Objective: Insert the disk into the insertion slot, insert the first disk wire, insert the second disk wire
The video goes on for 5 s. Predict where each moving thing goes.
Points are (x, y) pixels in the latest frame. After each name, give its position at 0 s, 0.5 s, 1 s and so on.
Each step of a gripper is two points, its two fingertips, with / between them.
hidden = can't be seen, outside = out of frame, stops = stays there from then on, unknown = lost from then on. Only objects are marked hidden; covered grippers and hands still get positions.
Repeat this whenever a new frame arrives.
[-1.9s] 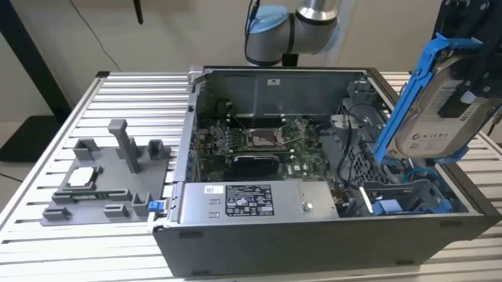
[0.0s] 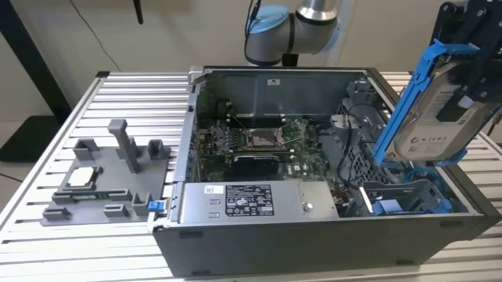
hard disk in blue caddy: (438, 108) (437, 112) (436, 116) (434, 120) (433, 123) (432, 125) (431, 127) (429, 129) (428, 133) (426, 136) (425, 139)
gripper: (438, 112)/(438, 112) (436, 118)/(436, 118) (436, 124)/(436, 124) (435, 127)/(435, 127) (434, 127)/(434, 127) (433, 128)/(433, 128) (432, 130)/(432, 130) (431, 132)/(431, 132) (428, 135)/(428, 135) (427, 139)/(427, 139) (427, 143)/(427, 143)

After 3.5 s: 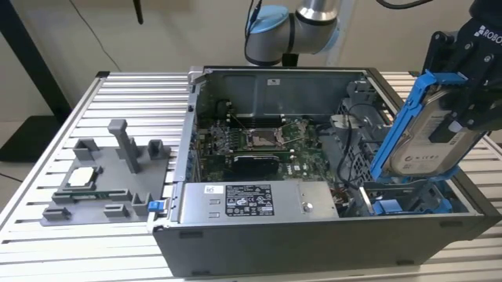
hard disk in blue caddy: (429, 129) (428, 133) (426, 136) (425, 139) (423, 142) (422, 143) (422, 145) (421, 147) (419, 150) (417, 154) (415, 157)
gripper: (431, 132)/(431, 132) (428, 135)/(428, 135) (427, 139)/(427, 139) (427, 143)/(427, 143) (426, 144)/(426, 144) (426, 144)/(426, 144) (425, 145)/(425, 145) (424, 147)/(424, 147) (424, 150)/(424, 150) (421, 155)/(421, 155) (419, 158)/(419, 158)

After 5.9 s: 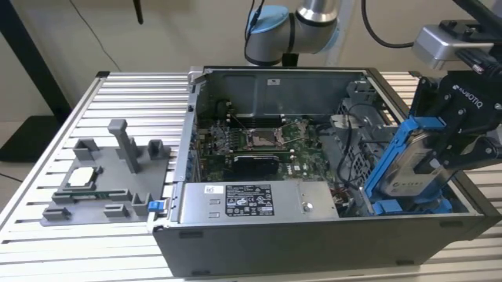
hard disk in blue caddy: (412, 164) (409, 168) (408, 171) (407, 172) (402, 180) (395, 193) (387, 206) stops
gripper: (416, 163)/(416, 163) (413, 167)/(413, 167) (410, 171)/(410, 171) (408, 172)/(408, 172) (407, 172)/(407, 172) (399, 142)/(430, 191) (405, 133)/(438, 183) (403, 128)/(436, 176) (398, 122)/(428, 168) (395, 119)/(425, 163) (392, 118)/(421, 162)

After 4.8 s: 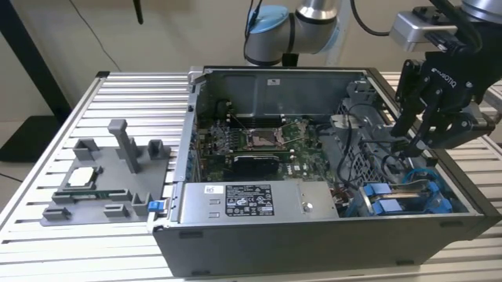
gripper: (394, 119)/(423, 162) (391, 119)/(418, 162) (390, 121)/(418, 163) (390, 121)/(418, 164) (390, 122)/(418, 164) (390, 122)/(418, 164) (390, 122)/(418, 165) (399, 148)/(399, 148) (399, 149)/(399, 149) (403, 154)/(403, 154) (406, 159)/(406, 159)

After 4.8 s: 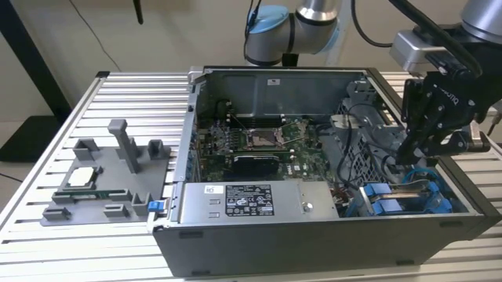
black disk cable: (385, 148) (387, 149) (388, 150) (389, 151) (390, 151) (391, 152) (392, 152) stops
gripper: (405, 158)/(405, 158) (408, 163)/(408, 163) (411, 168)/(411, 168) (415, 171)/(415, 171) (418, 172)/(418, 172) (418, 174)/(418, 174) (418, 174)/(418, 174) stops

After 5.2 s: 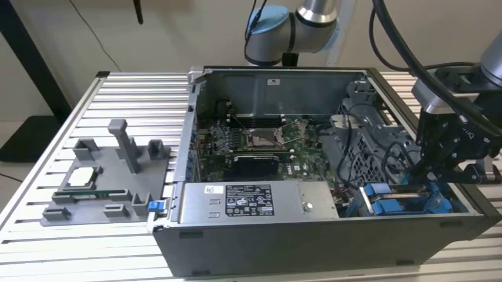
gripper: (418, 178)/(418, 178) (417, 180)/(417, 180) (417, 180)/(417, 180) (416, 181)/(416, 181) (416, 182)/(416, 182) (415, 183)/(415, 183) (414, 184)/(414, 184) (408, 154)/(435, 202) (413, 146)/(443, 194) (417, 141)/(448, 189) (417, 140)/(449, 189)

